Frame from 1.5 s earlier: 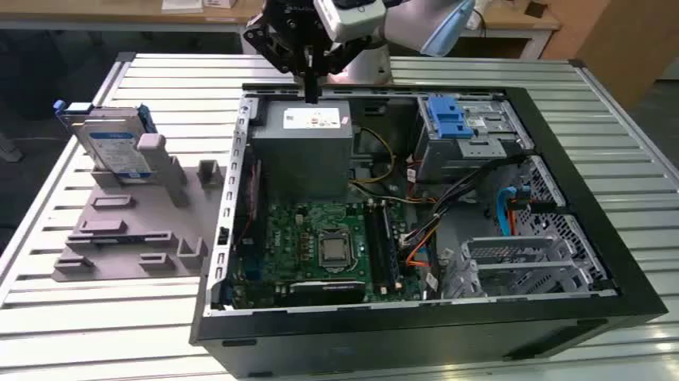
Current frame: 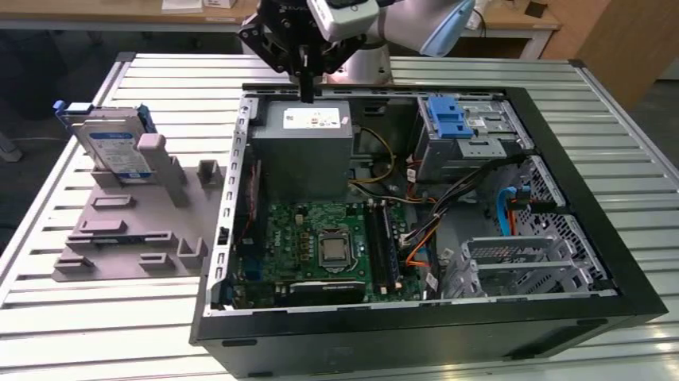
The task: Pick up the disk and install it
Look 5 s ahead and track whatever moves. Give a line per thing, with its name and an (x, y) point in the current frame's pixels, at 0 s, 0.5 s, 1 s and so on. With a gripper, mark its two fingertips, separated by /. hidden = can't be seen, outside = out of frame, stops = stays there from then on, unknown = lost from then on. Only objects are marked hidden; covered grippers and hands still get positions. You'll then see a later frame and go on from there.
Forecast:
gripper: (311, 101)/(310, 101) (305, 99)/(305, 99) (299, 99)/(299, 99) (297, 98)/(296, 98) (296, 98)/(296, 98) (291, 98)/(291, 98) (287, 98)/(286, 98) (281, 98)/(280, 97) (274, 97)/(274, 97) (268, 96)/(267, 96) (260, 94)/(260, 94)

